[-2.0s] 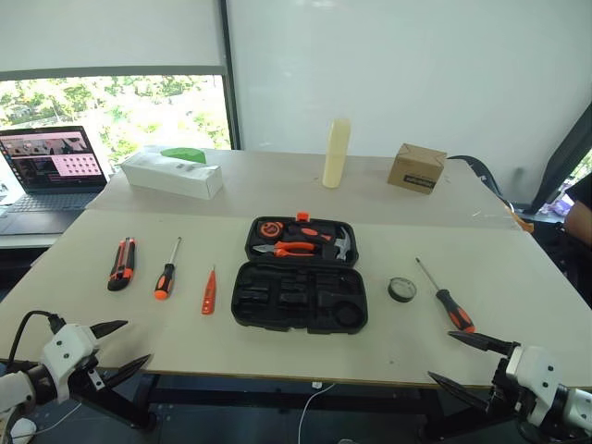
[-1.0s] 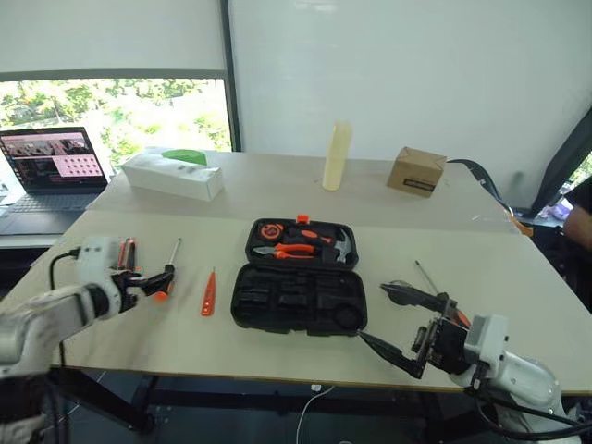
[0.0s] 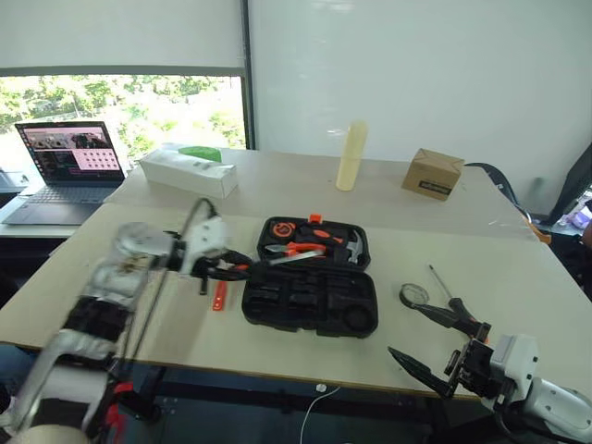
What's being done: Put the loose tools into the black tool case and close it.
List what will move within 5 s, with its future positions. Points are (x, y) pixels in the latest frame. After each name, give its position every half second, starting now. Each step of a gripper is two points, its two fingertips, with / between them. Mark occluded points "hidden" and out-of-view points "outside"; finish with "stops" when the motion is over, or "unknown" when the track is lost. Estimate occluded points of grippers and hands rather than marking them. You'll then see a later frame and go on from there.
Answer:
orange and black screwdriver: (266, 264) (276, 267) (286, 270) (293, 272) (295, 273) (293, 275) (289, 275) (290, 276) (296, 276) stops
orange and black screwdriver: (461, 307) (461, 307) (461, 306) (461, 306) (460, 306) (457, 304) (451, 302) (452, 303) (459, 307) (438, 250) (345, 276)
left gripper: (252, 262)/(252, 275) (264, 263)/(264, 275) (276, 265)/(275, 275) (290, 262)/(289, 275) (285, 267)/(285, 274) (267, 275)/(268, 287) (232, 286)/(233, 314) (218, 293)/(219, 333) (226, 294)/(229, 335) (226, 289)/(231, 327) (223, 290)/(231, 327)
right gripper: (411, 304)/(388, 347) (410, 305)/(385, 347) (409, 306)/(382, 347) (409, 308)/(379, 347) (408, 310)/(378, 351) (433, 319)/(400, 353) (498, 340)/(456, 360) (509, 302)/(472, 316) (485, 316)/(466, 323) (460, 258)/(447, 269) (363, 274)/(358, 286)

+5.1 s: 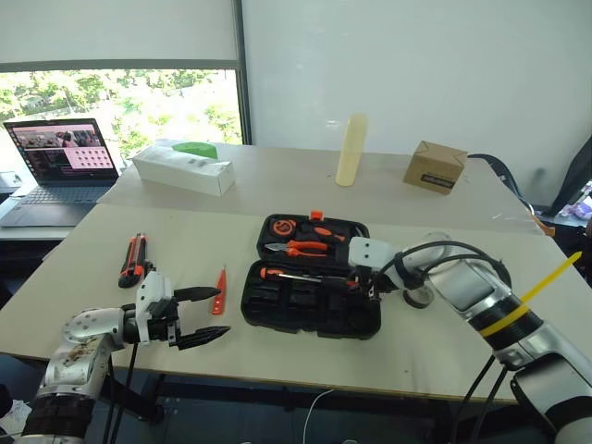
orange voltage tester pen: (220, 292) (217, 292) (215, 293) (214, 293) (214, 294) (216, 293) (216, 294) (216, 294) (219, 282) (249, 273) (287, 290)
left gripper: (222, 290)/(231, 327) (222, 290)/(232, 327) (222, 290)/(231, 327) (218, 289)/(229, 324) (195, 294)/(211, 326) (166, 292)/(189, 316) (161, 278)/(191, 289) (191, 284)/(214, 289) (213, 283)/(222, 286) (240, 272)/(244, 280) (273, 283)/(274, 296)
right gripper: (343, 277)/(340, 290) (343, 271)/(342, 290) (341, 267)/(342, 288) (326, 280)/(326, 285) (329, 277)/(329, 283) (352, 269)/(348, 285) (381, 267)/(367, 303) (385, 265)/(369, 311) (386, 269)/(369, 316) (395, 279)/(378, 326) (397, 279)/(378, 325)

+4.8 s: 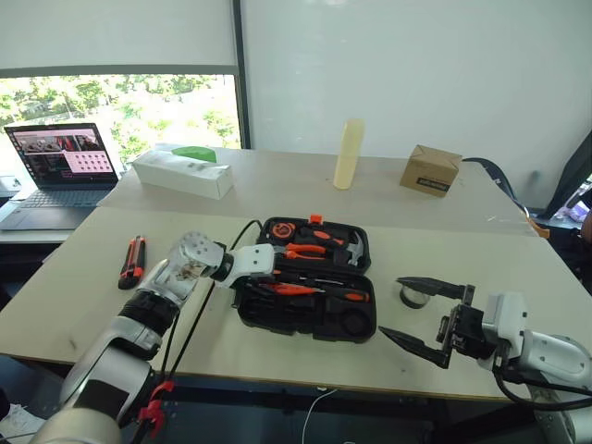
orange voltage tester pen: (290, 290) (283, 291) stops
orange and black utility knife: (132, 263) (133, 263) (130, 265) (135, 262) (135, 263) (135, 264) (133, 265) (136, 263) (135, 263) (168, 273) (229, 288)
left gripper: (276, 282)/(277, 295) (269, 284)/(271, 297) (264, 282)/(265, 295) (276, 281)/(278, 297) (276, 283)/(278, 295) (277, 285)/(278, 293) (274, 285)/(275, 290) (112, 318)/(147, 329) (105, 283)/(141, 281) (156, 274)/(182, 277) (214, 281)/(227, 298)
right gripper: (396, 279)/(378, 327) (398, 277)/(378, 324) (397, 277)/(377, 323) (393, 280)/(376, 327) (392, 281)/(375, 327) (392, 282)/(374, 328) (392, 287)/(375, 331) (393, 284)/(373, 330) (383, 275)/(363, 322) (384, 276)/(365, 323) (394, 287)/(376, 333)

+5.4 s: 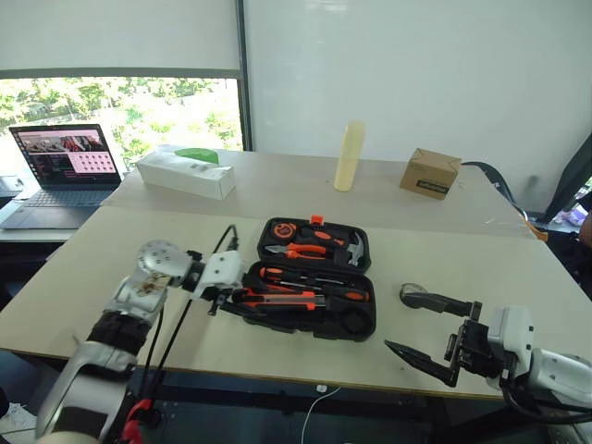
orange and black utility knife: (278, 300) (286, 305) (285, 310) (294, 314) (297, 316) (293, 319) (297, 323) (299, 323) (300, 324) (297, 323) (293, 321)
left gripper: (261, 288)/(263, 314) (271, 292)/(269, 314) (270, 297)/(267, 318) (277, 302)/(275, 322) (279, 304)/(277, 325) (279, 292)/(274, 320) (290, 288)/(285, 313) (296, 309)/(295, 314) (298, 310)/(297, 315) (270, 299)/(271, 317) (230, 276)/(236, 313)
right gripper: (402, 295)/(384, 340) (401, 298)/(382, 343) (401, 298)/(381, 343) (399, 298)/(378, 343) (396, 299)/(375, 343) (396, 298)/(375, 342) (396, 297)/(375, 340) (396, 298)/(375, 340) (415, 306)/(391, 346) (456, 310)/(428, 345) (451, 284)/(429, 315)

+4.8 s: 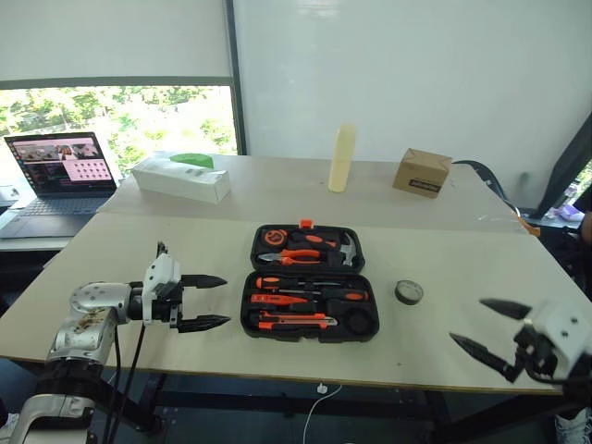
roll of black tape: (409, 292) (411, 295) (401, 301) (357, 317) (369, 322) (367, 324) (363, 326) (360, 334) stops
left gripper: (228, 282)/(231, 318) (234, 275)/(240, 313) (243, 278)/(249, 318) (260, 293)/(258, 340) (249, 289)/(250, 331) (220, 274)/(230, 296) (243, 296)/(244, 300) (234, 294)/(238, 301) (215, 265)/(234, 275) (253, 251)/(260, 254) (250, 250)/(256, 254)
right gripper: (479, 301)/(450, 333) (433, 287)/(419, 309) (398, 297)/(394, 307) (359, 320)/(355, 331) (380, 316)/(374, 327) (397, 290)/(393, 303) (382, 304)/(382, 308) (383, 304)/(380, 311) (383, 260)/(370, 275) (358, 264)/(356, 269) (360, 259)/(357, 265)

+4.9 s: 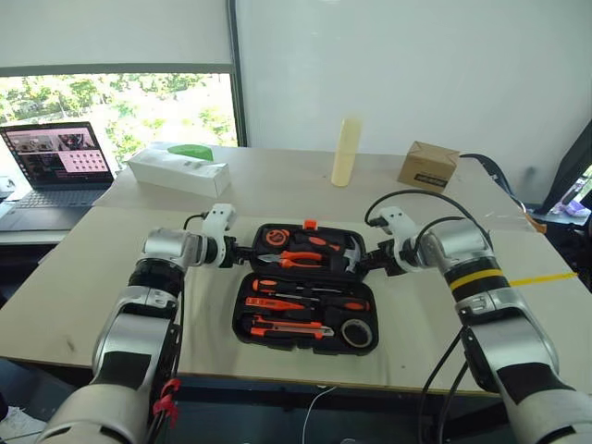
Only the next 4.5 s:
black tool case: (306, 290) (305, 284) (317, 300) (318, 314) (318, 327) (319, 323) (317, 310) (313, 310) (306, 309) (302, 309)
orange and black screwdriver: (289, 288) (287, 288) (295, 302) hidden hidden hidden hidden hidden hidden hidden
orange voltage tester pen: (276, 304) (273, 304) (282, 321) hidden hidden hidden hidden hidden hidden hidden
orange and black utility knife: (287, 328) (285, 329) (296, 345) hidden hidden hidden hidden hidden hidden hidden
roll of black tape: (356, 334) (355, 333) (370, 341) hidden hidden hidden hidden hidden hidden hidden
left gripper: (252, 251)/(257, 254) (246, 249)/(250, 253) (242, 274)/(242, 279) (244, 278)/(245, 282) (246, 282)/(247, 286) (253, 288)/(252, 292) (265, 266)/(265, 270) (310, 281)/(310, 286) (303, 282)/(303, 286) (300, 282)/(299, 287)
right gripper: (360, 260)/(356, 266) (363, 256)/(361, 262) (384, 272)/(379, 278) (376, 316)/(373, 322) (368, 361)/(366, 366) (352, 358)/(351, 363) (374, 349)/(373, 352) (341, 343)/(339, 347) (334, 340)/(333, 344) (328, 339)/(327, 342)

